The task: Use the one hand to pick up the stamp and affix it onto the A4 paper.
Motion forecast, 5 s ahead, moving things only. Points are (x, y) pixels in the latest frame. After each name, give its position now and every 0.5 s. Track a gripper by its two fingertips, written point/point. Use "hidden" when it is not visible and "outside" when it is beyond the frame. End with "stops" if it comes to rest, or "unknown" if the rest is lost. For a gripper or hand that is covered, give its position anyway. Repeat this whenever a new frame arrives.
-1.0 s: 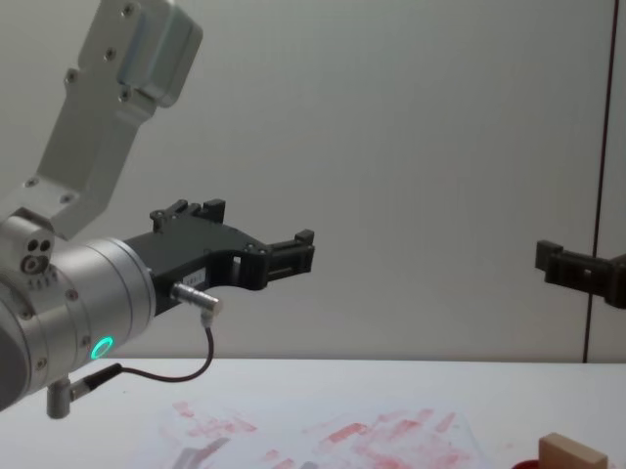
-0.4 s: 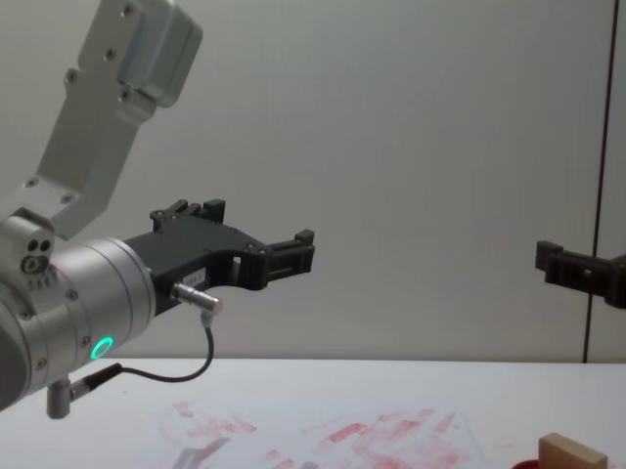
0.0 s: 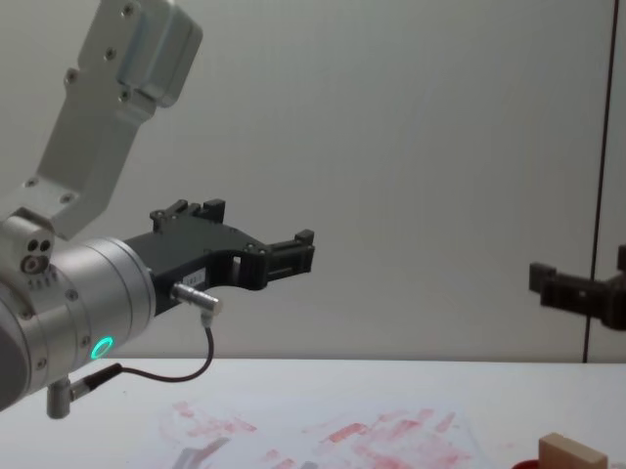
wooden block stamp: (572, 464) (572, 464) (572, 464) (572, 464) (572, 464) (571, 458) (533, 406) (493, 393) (479, 431) (475, 458) (480, 453)
robot's right gripper: (530, 281)/(613, 261) (531, 350)/(607, 322) (531, 415)/(603, 380) (532, 457)/(600, 420) (542, 467)/(581, 444) (552, 462)/(568, 453) (514, 404)/(530, 395) (470, 389)/(487, 381) (458, 431)/(474, 423) (455, 459)/(471, 451) (452, 467)/(468, 460)

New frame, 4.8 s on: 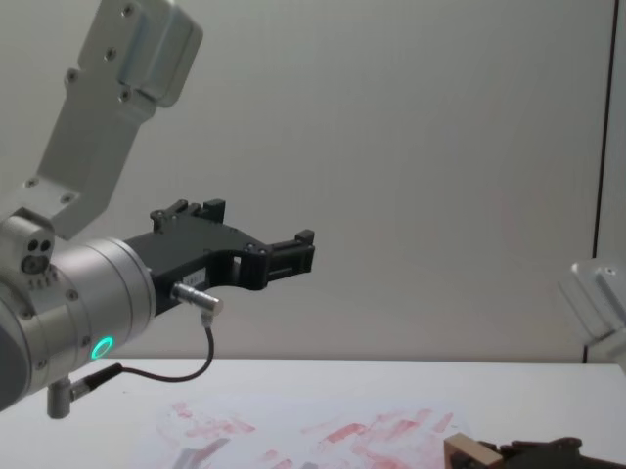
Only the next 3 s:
wooden block stamp: (473, 466) (489, 433) (504, 399) (529, 392) (559, 426) (572, 455) (575, 465)
robot's right gripper: (453, 467)/(469, 458) (452, 467)/(468, 460) (467, 393)/(484, 386) (511, 387)/(528, 380) (540, 428)/(556, 420) (547, 458)/(569, 447) (519, 436)/(577, 412)

